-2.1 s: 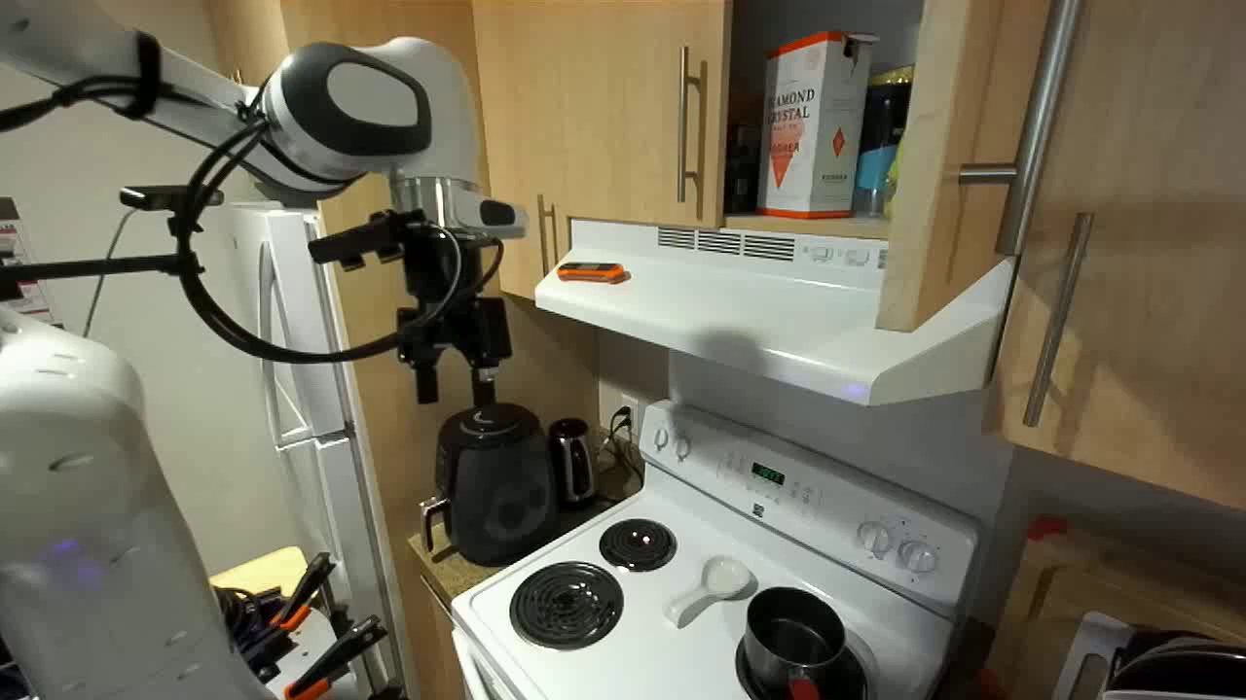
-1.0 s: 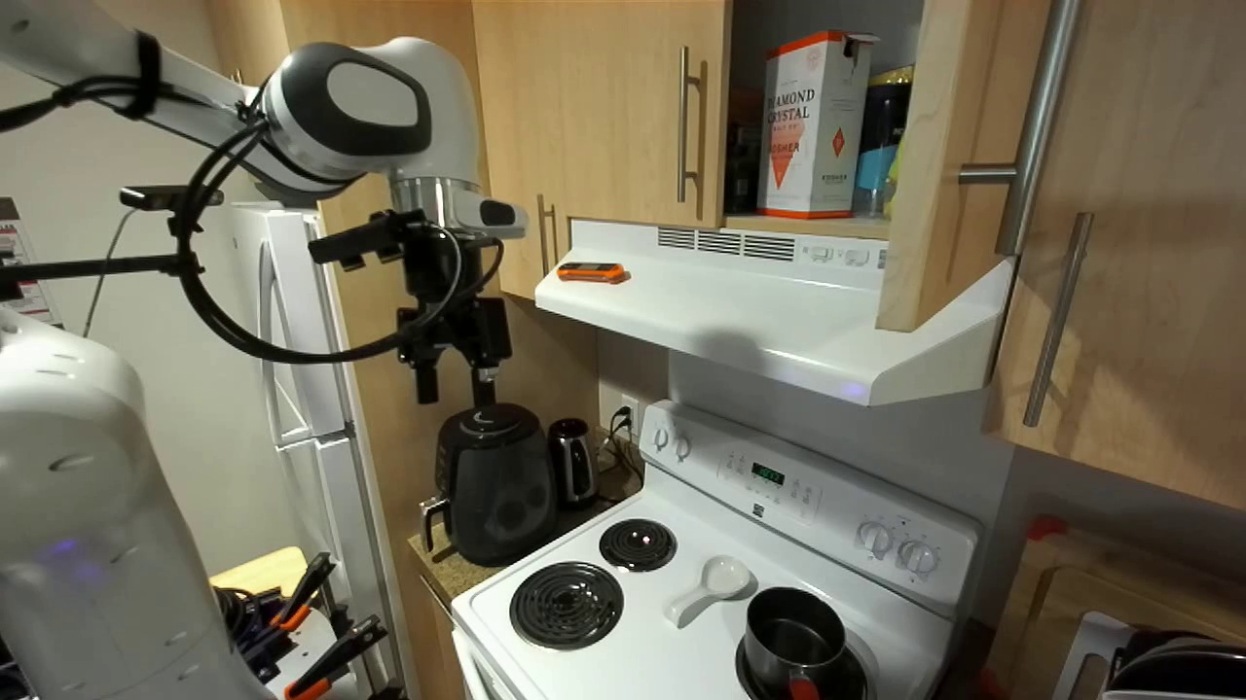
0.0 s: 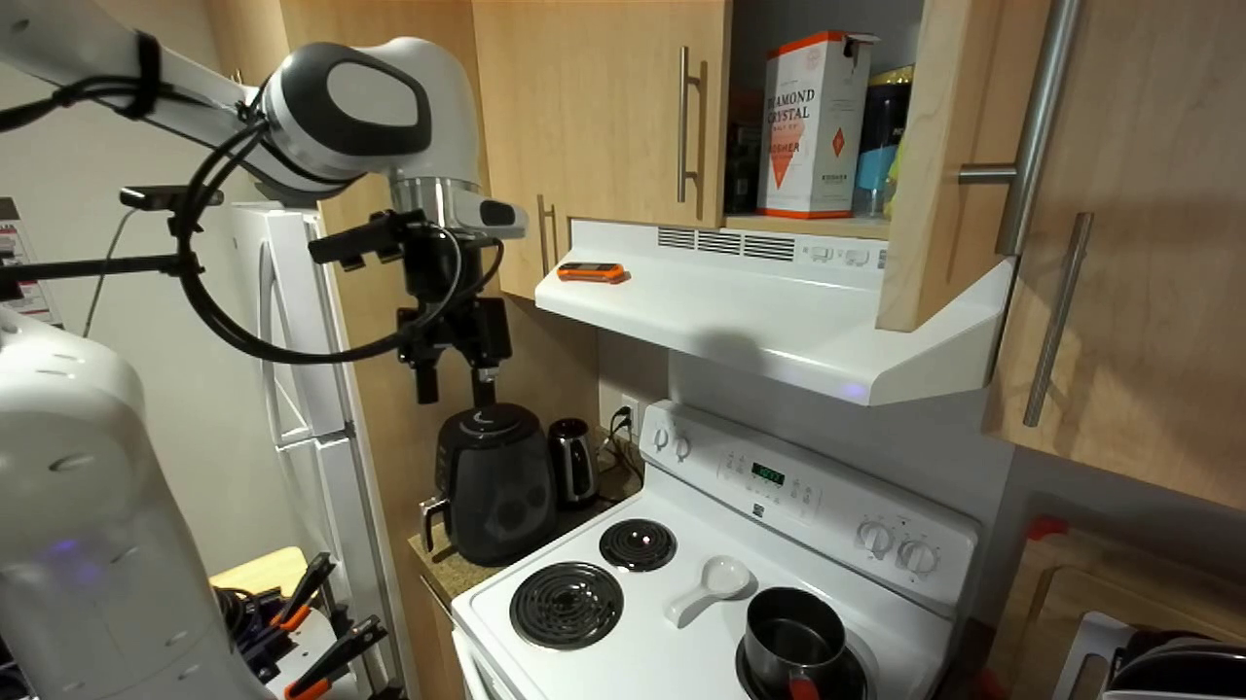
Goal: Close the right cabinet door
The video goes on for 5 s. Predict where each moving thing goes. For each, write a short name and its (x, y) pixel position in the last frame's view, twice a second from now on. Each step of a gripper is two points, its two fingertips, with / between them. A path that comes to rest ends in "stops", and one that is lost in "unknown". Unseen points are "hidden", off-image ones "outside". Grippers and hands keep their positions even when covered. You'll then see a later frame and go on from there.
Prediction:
gripper: (484, 407)/(433, 405) (485, 399)/(435, 397) (489, 375)/(440, 377) (509, 373)/(462, 380) (538, 355)/(492, 369) (579, 340)/(532, 356) (635, 328)/(582, 349) (696, 312)/(631, 337) (786, 265)/(695, 311) (840, 272)/(756, 310) (838, 299)/(811, 310)

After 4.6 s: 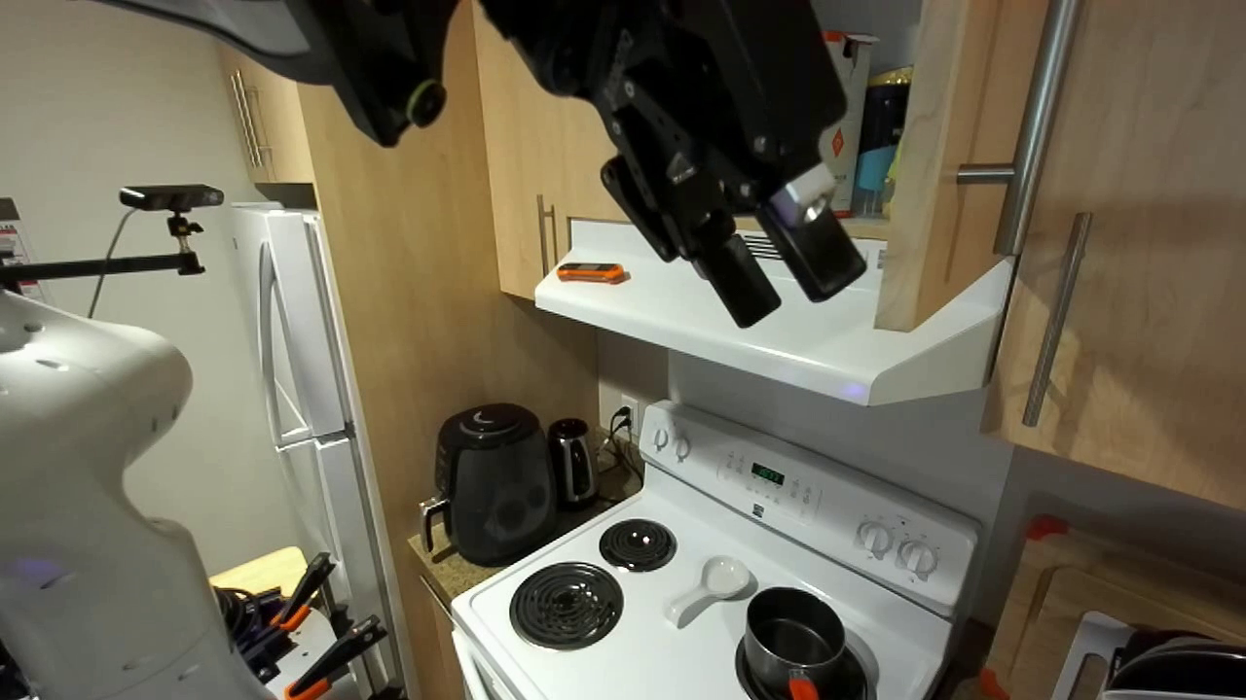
wooden cabinet door with metal handle: (964, 136) (964, 136) (964, 136) (964, 136) (964, 136) (964, 136) (959, 136) (921, 133) (883, 130) (857, 125) (855, 122)
gripper: (841, 282)/(767, 314) (839, 293)/(825, 300) (894, 217)/(888, 222) (921, 211)/(916, 215) (944, 189)/(939, 193) (957, 151)/(952, 155) (973, 134)/(968, 138) (919, 145)/(913, 149) (782, 173)/(778, 175) (663, 235)/(660, 236) (598, 293)/(582, 297)

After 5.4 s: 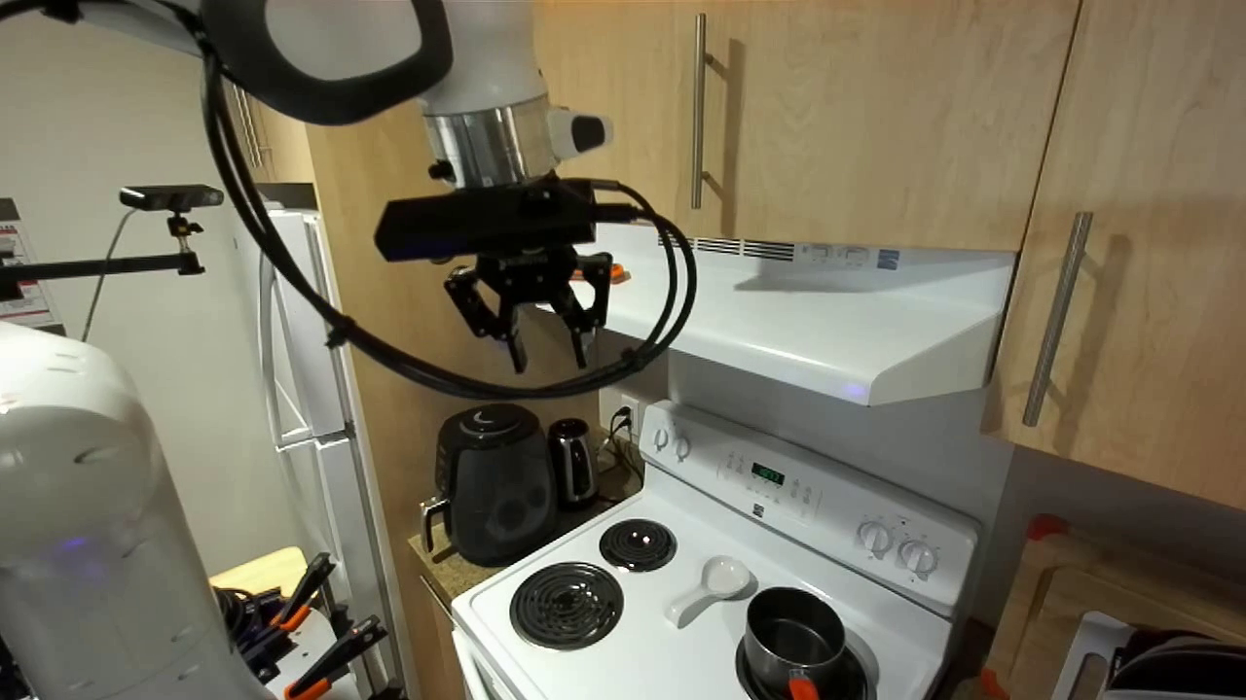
gripper: (581, 365)/(527, 369) (599, 451)/(494, 447) (600, 445)/(494, 445) (616, 405)/(520, 413) (630, 407)/(541, 411) (643, 406)/(559, 406) (649, 400)/(566, 401) (649, 400)/(566, 401) (654, 380)/(576, 386) (655, 346)/(587, 356) (663, 319)/(603, 326)

